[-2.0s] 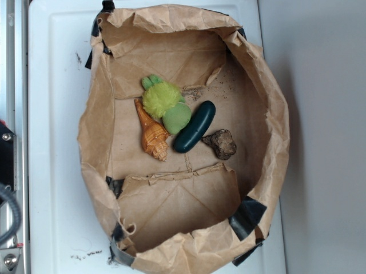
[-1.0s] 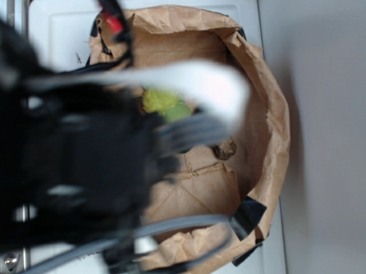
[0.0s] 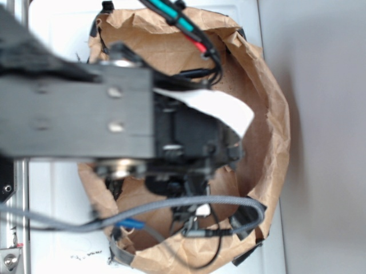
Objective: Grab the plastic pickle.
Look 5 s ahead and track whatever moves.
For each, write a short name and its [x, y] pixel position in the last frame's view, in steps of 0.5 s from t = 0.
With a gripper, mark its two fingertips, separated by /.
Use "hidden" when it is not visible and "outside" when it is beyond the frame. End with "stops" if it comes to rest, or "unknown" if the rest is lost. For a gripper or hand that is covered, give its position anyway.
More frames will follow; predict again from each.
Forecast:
black robot gripper: [192, 191]/[186, 111] [204, 167]/[201, 98] [209, 170]/[206, 103] [213, 173]/[211, 108] [215, 176]/[213, 113] [213, 180]/[211, 118] [210, 184]/[209, 123] [214, 182]/[213, 121] [202, 150]/[199, 90] [196, 127]/[192, 68] [209, 137]/[206, 77]

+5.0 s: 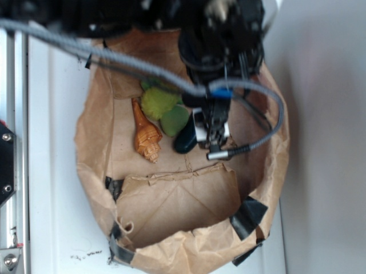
black robot gripper: [209, 137]/[206, 77] [205, 143]/[203, 87] [204, 146]/[202, 91] [205, 144]/[204, 90] [207, 142]/[205, 90] [208, 140]/[207, 89] [216, 144]/[213, 93] [217, 148]/[210, 96] [205, 152]/[200, 102] [198, 152]/[194, 105] [188, 152]/[185, 109]

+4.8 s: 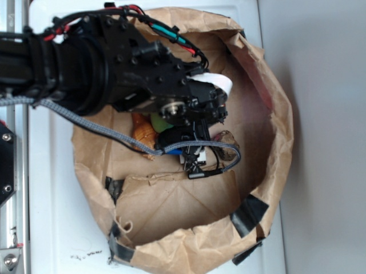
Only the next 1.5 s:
dark green plastic pickle: [194, 127] [178, 129] [161, 132] [148, 134]
black robot gripper: [193, 152]/[191, 107] [180, 151]/[175, 111] [166, 150]/[160, 115] [156, 150]/[148, 118]

